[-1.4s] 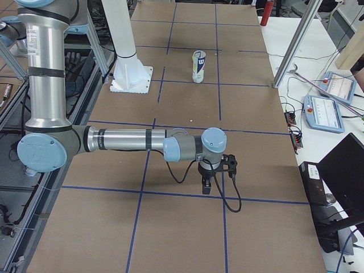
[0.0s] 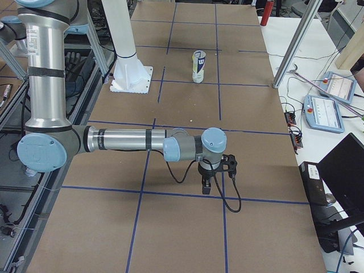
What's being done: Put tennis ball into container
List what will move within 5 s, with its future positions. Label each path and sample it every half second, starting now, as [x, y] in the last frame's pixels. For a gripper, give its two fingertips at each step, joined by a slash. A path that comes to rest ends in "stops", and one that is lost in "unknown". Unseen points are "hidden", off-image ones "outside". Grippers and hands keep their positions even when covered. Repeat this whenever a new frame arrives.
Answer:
left gripper: outside outside outside [201, 43]/[198, 39] [200, 50]/[197, 45] [199, 57]/[196, 52] [198, 60]/[196, 55] [200, 59]/[197, 55] [202, 56]/[198, 53] [203, 46]/[197, 43] [203, 43]/[195, 40]

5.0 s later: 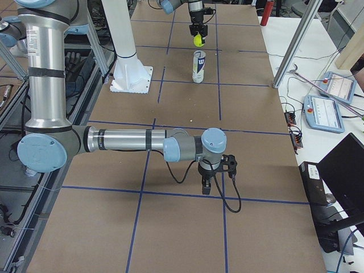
yellow tennis ball: [199, 40] [200, 43] [200, 45] [200, 48] [200, 52] [199, 55] stops
left gripper: [203, 43]/[195, 40] [204, 45]/[196, 42] [205, 48]/[196, 44] [206, 44]/[199, 41] [208, 35]/[203, 31] [210, 26]/[207, 21] [212, 21]/[209, 16] outside outside outside outside

